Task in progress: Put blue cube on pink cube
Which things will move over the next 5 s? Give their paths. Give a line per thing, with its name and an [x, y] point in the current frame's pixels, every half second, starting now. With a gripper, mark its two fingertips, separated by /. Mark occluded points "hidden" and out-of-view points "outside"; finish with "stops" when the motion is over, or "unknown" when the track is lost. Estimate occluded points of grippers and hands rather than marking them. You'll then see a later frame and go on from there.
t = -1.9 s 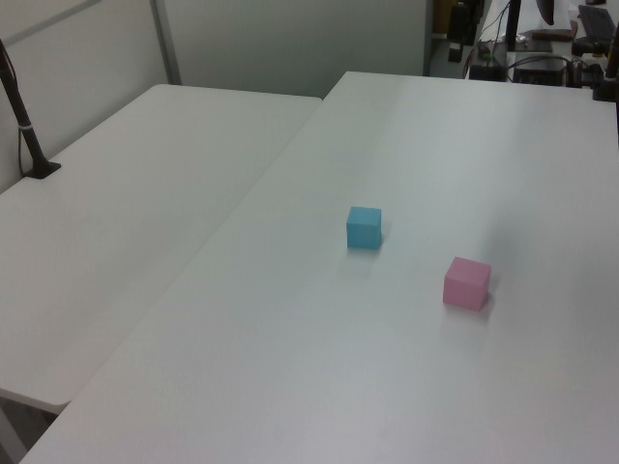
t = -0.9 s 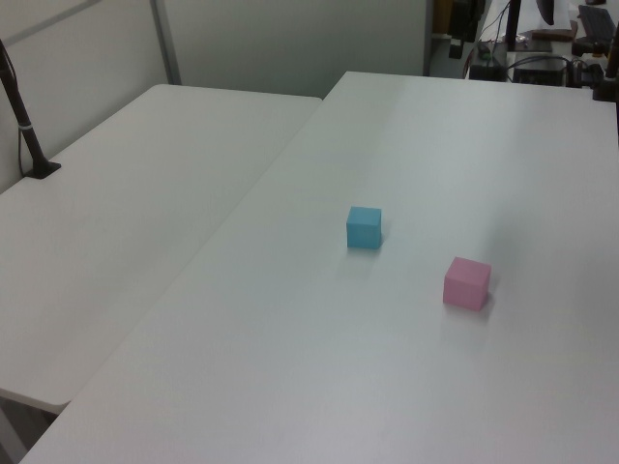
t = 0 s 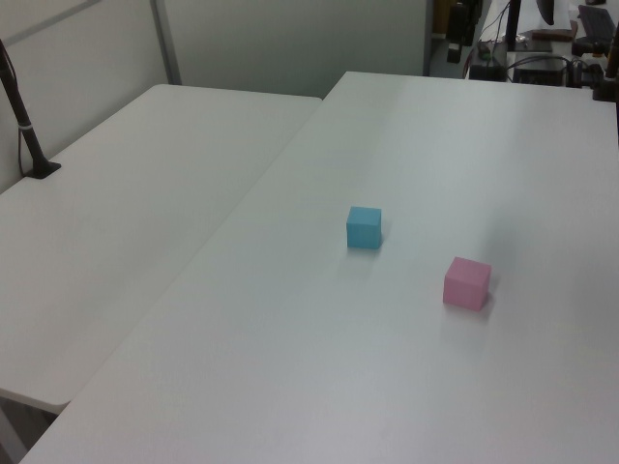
gripper: [466, 47]/[453, 63] [465, 49]/[453, 65] [465, 51]/[452, 67] [462, 57]/[450, 73] [446, 75]/[434, 86] [407, 115]/[392, 125] [388, 152]/[371, 165] [382, 178]/[364, 196] [381, 192]/[364, 212] [383, 211]/[367, 234] [377, 219]/[367, 233]

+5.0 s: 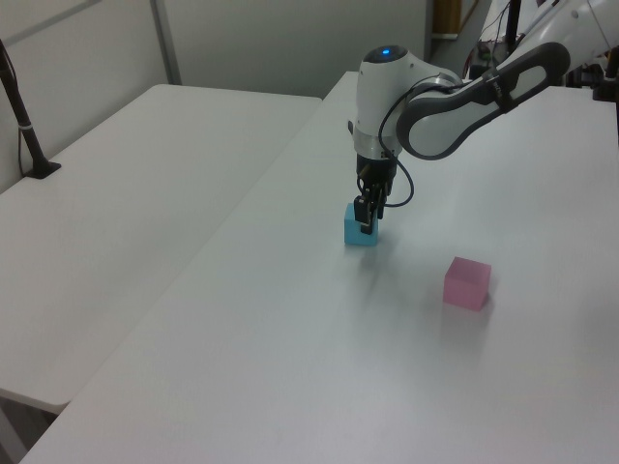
blue cube: [361, 224] [359, 218] [364, 186] [392, 125] [432, 105] [463, 147] [474, 194] [470, 228] [473, 239] [468, 253] [469, 257]
gripper: [377, 220]/[367, 233] [374, 216]/[364, 229] [374, 193]/[364, 205] [410, 122]/[398, 132] [450, 95]/[439, 105] [482, 138]/[474, 151] [493, 192]/[486, 207] [487, 221]/[480, 237] [490, 232]/[483, 248] [484, 245]/[478, 261] [487, 235]/[476, 264]

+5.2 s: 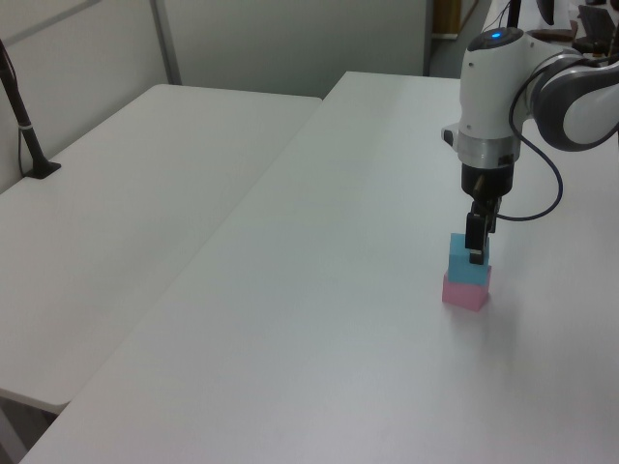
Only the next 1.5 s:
gripper: [488, 234]/[476, 263] [482, 152]/[464, 176] [486, 57]/[474, 72] [474, 45]/[465, 59]

